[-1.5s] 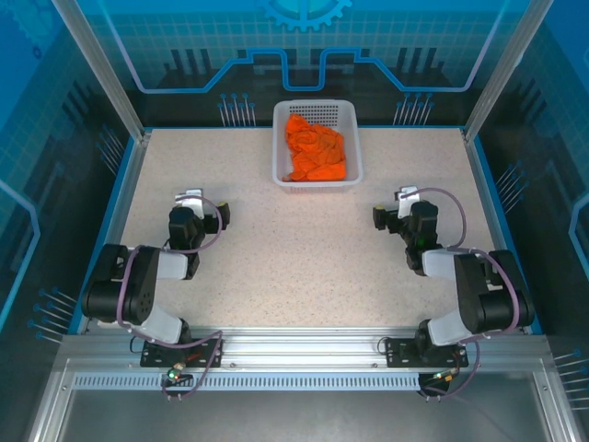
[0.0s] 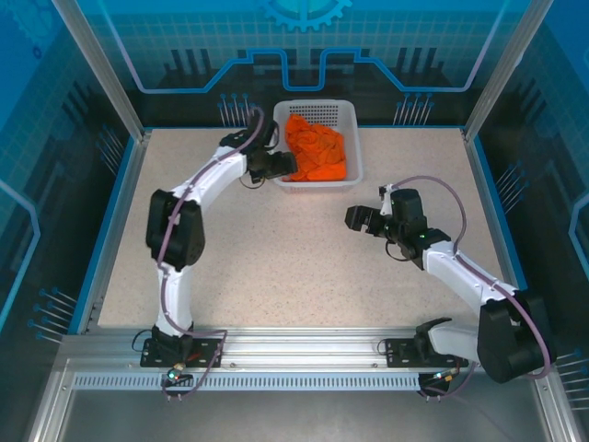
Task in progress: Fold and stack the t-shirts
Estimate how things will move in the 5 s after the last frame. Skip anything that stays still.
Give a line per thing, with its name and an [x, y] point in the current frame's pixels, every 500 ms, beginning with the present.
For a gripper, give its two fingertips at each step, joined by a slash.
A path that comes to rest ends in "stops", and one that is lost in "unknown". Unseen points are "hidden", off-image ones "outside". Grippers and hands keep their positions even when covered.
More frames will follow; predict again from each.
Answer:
white plastic basket: [317, 146] [284, 150] [235, 152] [187, 153] [181, 153] [178, 152] [170, 150] [149, 156] stops
orange t-shirt: [315, 152] [284, 156] [236, 159] [190, 160] [184, 160] [181, 160] [174, 158] [161, 154] [180, 117] [262, 95] [306, 217]
robot's left gripper: [268, 177]/[290, 171] [266, 180]/[271, 179] [182, 197]/[187, 195] [135, 198]/[155, 188] [162, 151]/[190, 141] [187, 183]/[203, 168] [169, 173]/[169, 173] [151, 166]/[152, 166] [149, 60]/[150, 60] [223, 18]/[224, 18] [227, 161]/[255, 146]
robot's right gripper: [350, 214]/[375, 218] [349, 213]/[375, 217] [350, 210]/[375, 215] [349, 210]/[374, 214] [348, 212]/[373, 216] [343, 216]/[369, 219] [342, 217]/[368, 219] [341, 217]/[366, 219] [331, 207]/[357, 208] [342, 187]/[370, 187] [372, 201]/[401, 210]

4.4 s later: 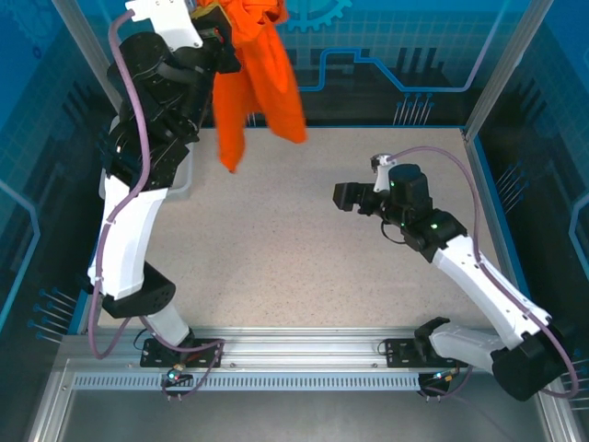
orange t-shirt: [251, 64] [306, 218] [306, 214] [306, 213] [306, 213] [307, 207] [309, 193] [302, 206] [300, 204] [319, 169] [292, 160]
robot's left gripper: [213, 7]/[214, 7] [238, 132]/[267, 118] [253, 231]/[277, 219] [296, 294]/[313, 281] [303, 291]/[313, 284] [307, 267]/[307, 267] [257, 176]/[258, 176] [220, 146]/[220, 145] [227, 114]/[227, 114] [223, 89]/[223, 89] [219, 65]/[220, 65]
robot's right gripper: [337, 188]/[366, 188] [371, 193]/[401, 201] [357, 241]/[379, 248] [344, 257]/[362, 263] [342, 256]/[351, 259] [349, 255]/[349, 255] [381, 205]/[381, 205] [406, 176]/[406, 176] [423, 145]/[423, 145] [423, 127]/[423, 127] [417, 119]/[417, 119]

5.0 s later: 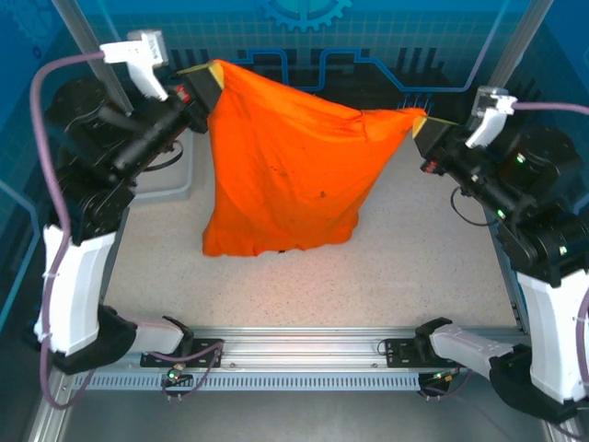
orange t-shirt: [292, 160] [300, 185] [309, 206] [321, 207] [333, 208] [335, 213] [337, 217] [337, 217] [341, 215] [332, 194] [329, 186]
robot's left gripper: [219, 66]/[219, 66] [251, 77]/[265, 73] [232, 148]/[256, 138] [257, 218]/[276, 212] [312, 189]/[331, 186] [301, 189]/[327, 188] [246, 207]/[261, 193] [264, 216]/[274, 206] [278, 192]/[278, 192] [258, 120]/[264, 116] [232, 166]/[258, 153]
robot's right gripper: [417, 120]/[417, 120] [356, 94]/[364, 95] [366, 150]/[387, 154] [364, 247]/[380, 252] [349, 275]/[362, 283] [327, 277]/[347, 290] [364, 226]/[383, 237] [402, 198]/[410, 204] [409, 215]/[412, 218] [378, 238]/[385, 248] [408, 201]/[420, 216]

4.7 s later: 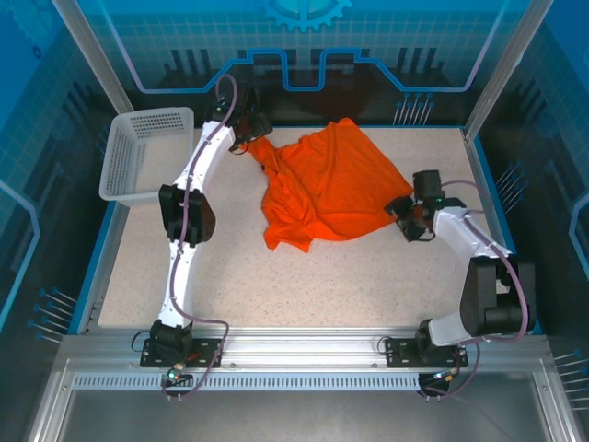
orange t-shirt: [329, 186] [329, 186] [329, 186] [329, 184] [325, 185] [319, 190] [316, 193] [315, 196] [314, 200] stops
robot's left gripper: [240, 142]/[263, 130] [236, 200]/[258, 187] [260, 247]/[276, 235] [267, 226]/[268, 226] [233, 251]/[253, 247] [233, 276]/[248, 264] [245, 270]/[249, 267] [246, 258]/[246, 257] [241, 265]/[241, 264] [237, 268]/[238, 268] [236, 270]/[237, 269]
robot's right gripper: [389, 213]/[401, 230] [404, 200]/[414, 212] [392, 201]/[394, 204] [410, 204]/[410, 204] [402, 208]/[404, 210] [394, 220]/[407, 228] [393, 212]/[404, 218] [392, 215]/[392, 215] [402, 238]/[402, 238] [366, 190]/[372, 190] [370, 194]/[387, 199]

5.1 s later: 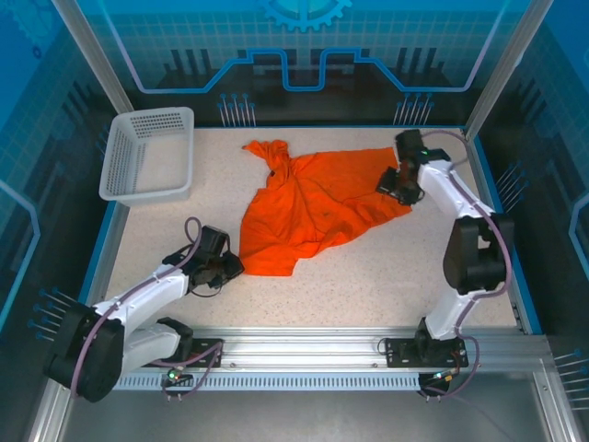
orange t-shirt: [315, 203] [315, 203] [315, 203] [315, 203] [315, 203] [315, 203] [315, 203] [316, 203] [320, 207] [324, 215] [325, 218]
robot's left gripper: [234, 272]/[239, 269] [235, 271]/[245, 263] [237, 272]/[244, 267] [236, 273]/[244, 267] [236, 273]/[245, 267] [236, 273]/[245, 267] [236, 273]/[245, 268] [241, 266]/[241, 266] [236, 253]/[236, 253] [243, 222]/[243, 222] [237, 274]/[237, 274]
robot's right gripper: [381, 193]/[396, 200] [374, 204]/[382, 210] [375, 204]/[380, 208] [377, 201]/[380, 203] [376, 201]/[383, 205] [379, 202]/[379, 202] [381, 193]/[381, 193] [384, 200]/[384, 200] [408, 236]/[408, 236] [416, 243]/[416, 243] [406, 271]/[407, 271]

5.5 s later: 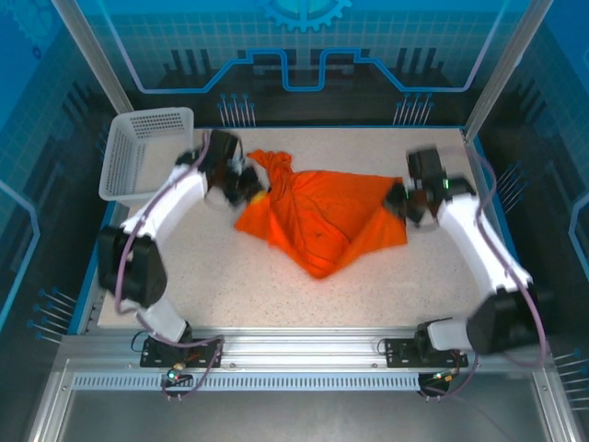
orange t-shirt: [324, 212] [327, 105] [318, 209] [318, 217] [318, 225] [318, 227] [320, 225] [324, 224] stops
robot's left gripper: [263, 196]/[263, 196] [220, 85]/[220, 85] [211, 266]/[219, 261] [211, 227]/[223, 217] [228, 205]/[242, 193] [237, 183]/[252, 175] [242, 187]/[252, 183] [266, 178]/[267, 178] [261, 190]/[286, 190] [236, 204]/[253, 193] [220, 242]/[238, 227]
robot's right gripper: [388, 208]/[388, 208] [453, 109]/[453, 109] [415, 263]/[417, 264] [408, 249]/[422, 259] [391, 203]/[406, 210] [399, 191]/[407, 195] [406, 191]/[414, 196] [415, 189]/[422, 195] [413, 186]/[423, 196] [410, 184]/[421, 195] [392, 212]/[415, 229]

